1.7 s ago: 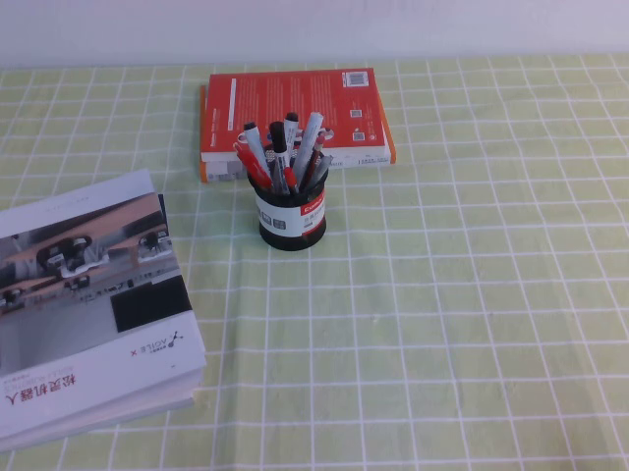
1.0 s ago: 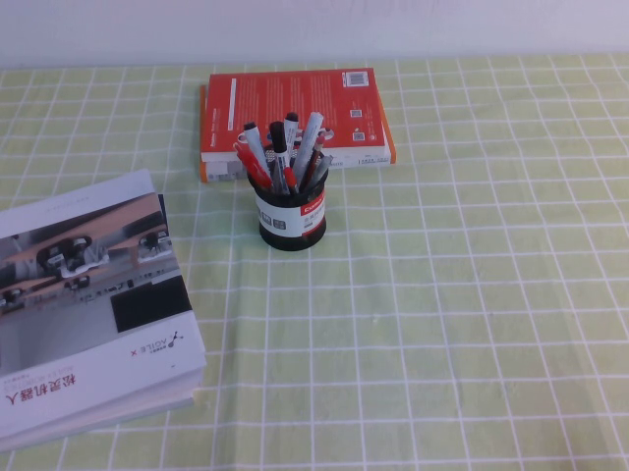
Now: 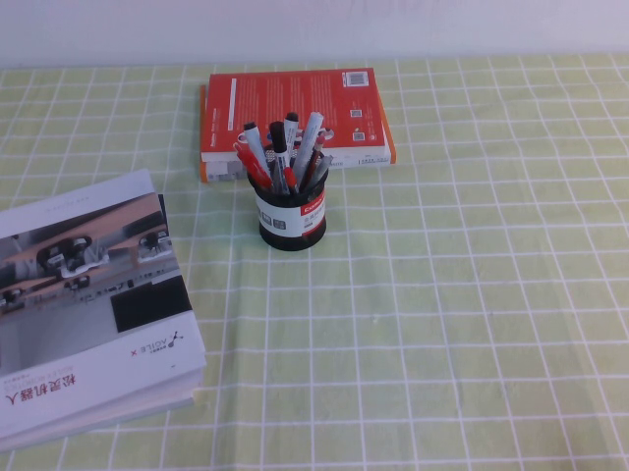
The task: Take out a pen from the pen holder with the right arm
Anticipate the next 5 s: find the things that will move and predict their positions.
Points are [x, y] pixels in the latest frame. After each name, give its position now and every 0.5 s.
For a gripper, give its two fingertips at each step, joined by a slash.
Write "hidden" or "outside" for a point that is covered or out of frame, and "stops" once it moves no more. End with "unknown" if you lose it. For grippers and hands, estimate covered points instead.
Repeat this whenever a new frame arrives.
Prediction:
black robot gripper: outside outside outside outside outside outside [394, 193]/[411, 180] [303, 188]/[335, 173] [265, 192]/[306, 172] [266, 188]/[302, 166] [268, 183]/[298, 160]

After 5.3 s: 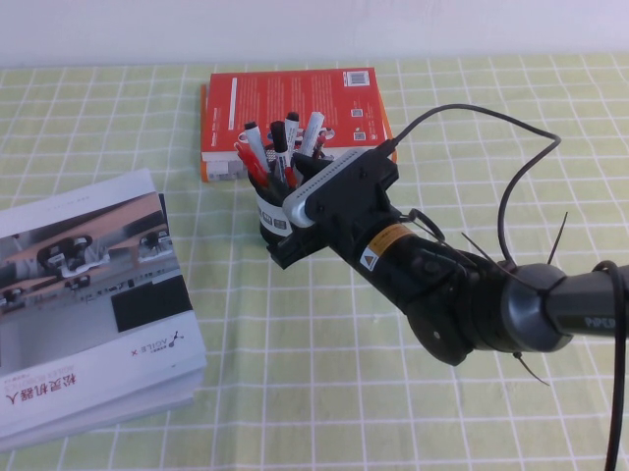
black pen with red caps: [298, 204] [298, 204] [298, 203] [306, 179] [318, 140] [329, 101] [373, 206] [399, 275] [399, 289] [390, 292] [387, 292]
black robot gripper: [269, 181]/[296, 157] [269, 182]/[294, 161] [279, 176]/[295, 162] [294, 143]/[307, 133] [308, 94]/[325, 85] [322, 45]/[344, 38] [363, 150]/[383, 149] [387, 221]/[404, 222] [386, 242]/[401, 241] [376, 249]/[398, 246] [374, 226]/[399, 223]

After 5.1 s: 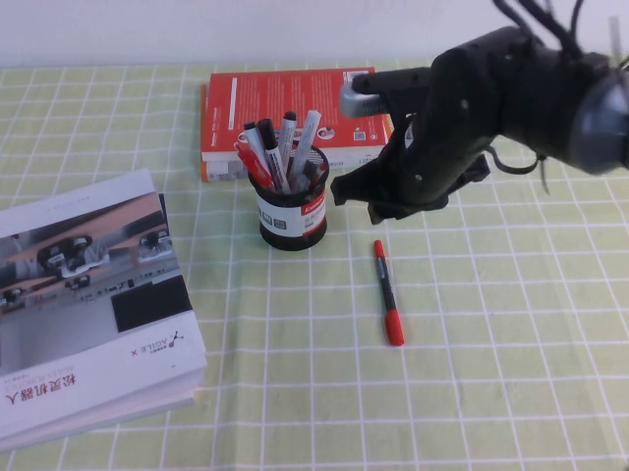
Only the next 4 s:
black robot gripper: [374, 221]/[399, 217] [510, 275]/[515, 254] outside outside outside outside outside outside outside

